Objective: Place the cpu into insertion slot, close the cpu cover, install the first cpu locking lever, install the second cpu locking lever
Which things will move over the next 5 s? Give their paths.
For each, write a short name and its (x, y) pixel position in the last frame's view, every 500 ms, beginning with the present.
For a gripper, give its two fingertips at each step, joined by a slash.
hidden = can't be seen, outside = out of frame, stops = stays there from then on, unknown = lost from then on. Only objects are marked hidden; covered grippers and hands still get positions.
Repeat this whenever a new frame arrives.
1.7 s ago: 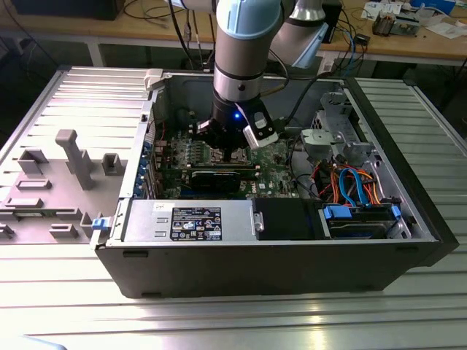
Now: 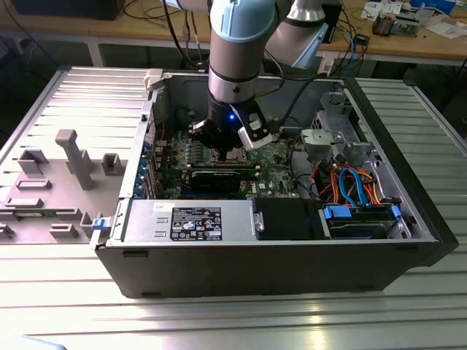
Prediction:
gripper: (223, 157)/(222, 157) (219, 159)/(219, 159) (218, 160)/(217, 160) (218, 160)/(217, 160) (217, 161)/(217, 161) (215, 161)/(215, 161) (213, 161)/(213, 161) stops

